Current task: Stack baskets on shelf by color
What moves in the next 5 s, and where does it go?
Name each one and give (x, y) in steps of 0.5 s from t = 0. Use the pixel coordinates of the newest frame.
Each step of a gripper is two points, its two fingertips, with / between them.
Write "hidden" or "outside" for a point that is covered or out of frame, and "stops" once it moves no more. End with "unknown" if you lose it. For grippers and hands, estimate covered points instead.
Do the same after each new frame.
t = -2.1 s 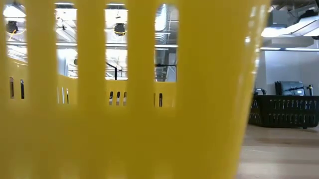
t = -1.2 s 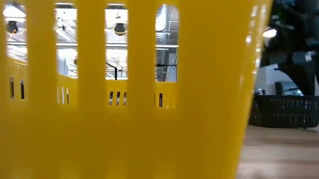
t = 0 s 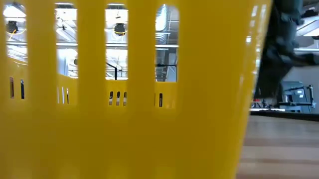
black slotted basket: hidden hidden (140, 48) (126, 64) (126, 68) (126, 70) (128, 60) (129, 62) (128, 63) (128, 62) (126, 66)
right gripper: (252, 102)/(256, 102) (192, 32)/(195, 32) (158, 52)/(161, 52) (142, 66)/(145, 66) (142, 69)/(145, 69) (142, 71)/(145, 71) (144, 63)/(147, 63) (144, 65)/(147, 65) (144, 65)/(147, 65) (143, 64)/(146, 64) (142, 67)/(145, 67)

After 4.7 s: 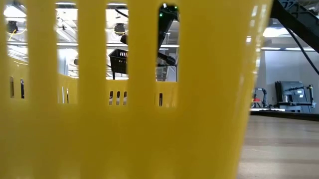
black slotted basket: (127, 62) (126, 68) (125, 81) (125, 93) (125, 98) stops
left gripper: outside outside outside outside outside outside (82, 59)/(97, 56) (86, 72)/(102, 71) (95, 85)/(108, 85) (101, 94)/(110, 94) (110, 87)/(115, 87)
right gripper: (143, 64)/(146, 64) (142, 70)/(145, 70) (139, 68)/(146, 70) (137, 67)/(148, 70) (142, 59)/(153, 63) outside outside outside outside outside outside

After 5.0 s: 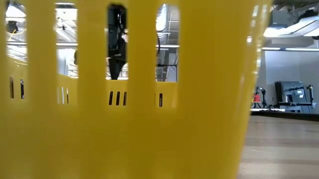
black slotted basket: (125, 98) (125, 98) (125, 98) (126, 61) (135, 50) hidden hidden (128, 87) hidden hidden hidden
left gripper: (110, 87)/(115, 87) (102, 94)/(111, 94) (107, 97)/(110, 97) (112, 60)/(115, 60) (120, 51)/(123, 51) (121, 66)/(126, 66) (122, 81)/(129, 81) (119, 82)/(123, 82) (121, 86)/(129, 85) (123, 87)/(133, 86) (124, 88)/(135, 87)

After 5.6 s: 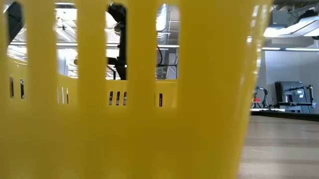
black slotted basket: hidden hidden hidden hidden hidden hidden hidden hidden hidden (88, 39) (129, 27)
yellow slotted basket: (122, 89) (122, 89) (122, 89) (122, 89) (122, 89) (122, 89) (122, 89) (122, 89) (119, 89) (113, 89) (111, 89)
left gripper: (126, 89)/(139, 88) (120, 80)/(139, 79) (105, 54)/(125, 51) outside outside outside outside (10, 97)/(22, 94) (27, 79)/(30, 78) (55, 44)/(59, 43) (105, 24)/(108, 24)

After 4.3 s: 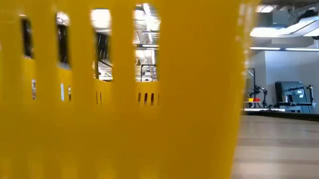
black slotted basket: (72, 44) (113, 32) (136, 32) (136, 53) (137, 69) (137, 75) (136, 78) (134, 73) (129, 60) (129, 75) (131, 81)
left gripper: (35, 52)/(39, 51) (85, 32)/(88, 31) (115, 28)/(118, 28) (117, 49)/(120, 49) (119, 66)/(122, 66) (119, 72)/(122, 72) (118, 75)/(121, 75) (117, 68)/(119, 68) (114, 52)/(117, 52) (114, 67)/(117, 67) (116, 74)/(119, 74)

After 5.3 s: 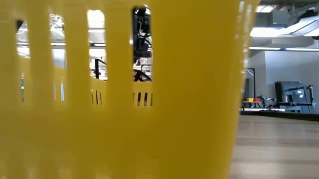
left gripper: (117, 74)/(121, 74) (116, 75)/(125, 75) (116, 71)/(127, 71) (116, 67)/(129, 67) (120, 75)/(127, 75) (122, 78)/(127, 78) (123, 79)/(127, 79) (123, 78)/(127, 78) (123, 75)/(127, 75) (123, 78)/(127, 78) (124, 79)/(128, 79)

